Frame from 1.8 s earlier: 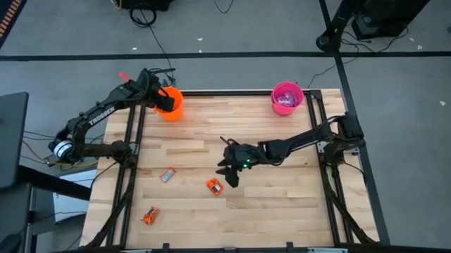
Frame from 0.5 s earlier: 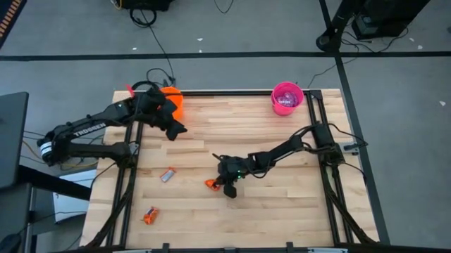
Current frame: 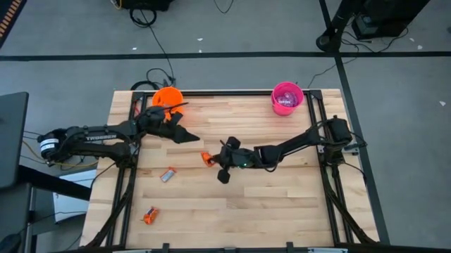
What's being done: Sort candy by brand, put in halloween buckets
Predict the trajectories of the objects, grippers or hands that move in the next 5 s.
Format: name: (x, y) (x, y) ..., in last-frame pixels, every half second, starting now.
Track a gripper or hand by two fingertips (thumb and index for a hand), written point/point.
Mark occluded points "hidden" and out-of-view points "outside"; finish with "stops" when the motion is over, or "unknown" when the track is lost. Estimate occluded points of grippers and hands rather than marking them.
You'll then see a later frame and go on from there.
orange wrapped candy: (207, 159) (208, 150) (207, 143) (204, 136) (202, 130) (194, 119) hidden hidden hidden (167, 107) (167, 107)
robot's left gripper: (199, 138)/(200, 139) (200, 143)/(201, 143) (207, 143)/(208, 143) (208, 142)/(208, 142) (202, 129)/(202, 129) (181, 104)/(182, 105) (161, 98)/(163, 99) (163, 102)/(170, 106) (161, 127)/(166, 133) (167, 154)/(171, 160) (163, 172)/(167, 177)
robot's right gripper: (210, 159)/(210, 158) (211, 146)/(211, 145) (210, 146)/(211, 145) (210, 150)/(211, 147) (214, 166)/(216, 161) (213, 166)/(215, 161) (213, 165)/(216, 160) (215, 168)/(217, 162) (216, 163)/(218, 157) (215, 154)/(217, 148) (215, 155)/(216, 149)

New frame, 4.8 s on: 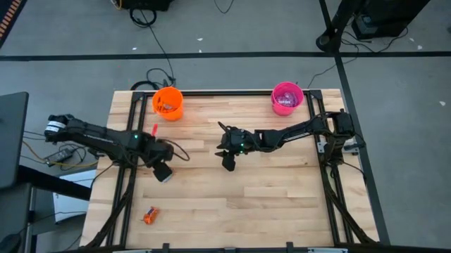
silver and orange candy bar: (168, 174) (168, 174) (170, 171) (180, 153) (190, 136) hidden hidden hidden hidden (167, 105) (167, 105)
robot's left gripper: (159, 166)/(164, 172) (163, 172)/(167, 177) (170, 176)/(170, 176) (186, 174)/(186, 174) (193, 149)/(193, 149) (182, 105)/(183, 105) (164, 98)/(167, 99) (161, 105)/(167, 109) (167, 124)/(171, 130) (165, 147)/(169, 154) (163, 163)/(167, 168)
robot's right gripper: (215, 154)/(217, 148) (215, 155)/(216, 149) (215, 155)/(217, 149) (215, 155)/(217, 149) (215, 161)/(217, 155) (215, 164)/(217, 159) (215, 163)/(217, 157) (215, 162)/(217, 157) (215, 151)/(219, 147) stops

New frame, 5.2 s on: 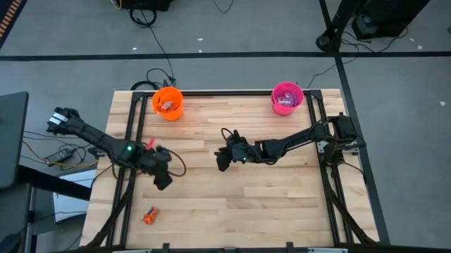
orange wrapped candy: (150, 216) (150, 216) (150, 216) (151, 215) (157, 210) (164, 205) (171, 181) (172, 150) (170, 122) hidden hidden
robot's left gripper: (166, 170)/(169, 175) (166, 191)/(169, 197) (155, 200)/(159, 205) (149, 212)/(152, 217) (153, 217)/(153, 218) (163, 209)/(163, 210) (172, 183)/(172, 184) (172, 150)/(173, 151) (170, 120)/(171, 121) (170, 114)/(171, 115) (167, 102)/(168, 102)
robot's right gripper: (214, 153)/(219, 149) (215, 166)/(219, 161) (217, 165)/(221, 160) (217, 163)/(221, 159) (217, 157)/(221, 153) (216, 156)/(220, 152) (214, 162)/(218, 159) stops

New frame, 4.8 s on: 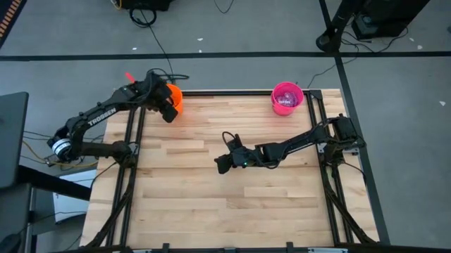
robot's left gripper: (170, 106)/(171, 106) (162, 95)/(164, 96) (164, 95)/(169, 98) (173, 98)/(177, 101) (181, 85)/(183, 86) (173, 89)/(173, 91) (185, 102)/(185, 102) (194, 113)/(194, 113) (176, 130)/(176, 130) (182, 138)/(182, 138) (175, 143)/(175, 143)
robot's right gripper: (214, 160)/(219, 158) (214, 159)/(218, 158) (213, 152)/(218, 151) (210, 149)/(213, 145) (209, 139)/(209, 138) (227, 138)/(226, 137) (229, 124)/(229, 124) (231, 123)/(231, 122) (258, 131)/(258, 131) (271, 137)/(271, 136) (279, 141)/(279, 140)

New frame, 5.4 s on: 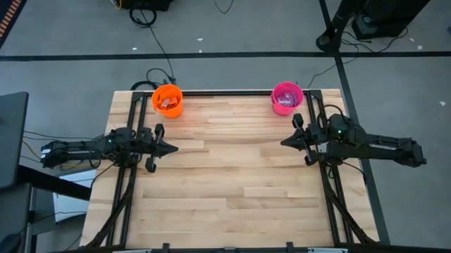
robot's left gripper: (178, 150)/(178, 150) (177, 153)/(177, 154) (177, 148)/(177, 148) (177, 151)/(177, 152) (174, 154)/(174, 154) (172, 159)/(172, 159) (174, 158)/(174, 158) stops

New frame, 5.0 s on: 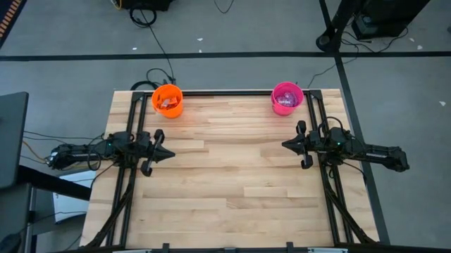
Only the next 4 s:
human hand: outside outside outside (1, 228)/(16, 229) (0, 236)/(8, 234) (0, 240)/(5, 236) stops

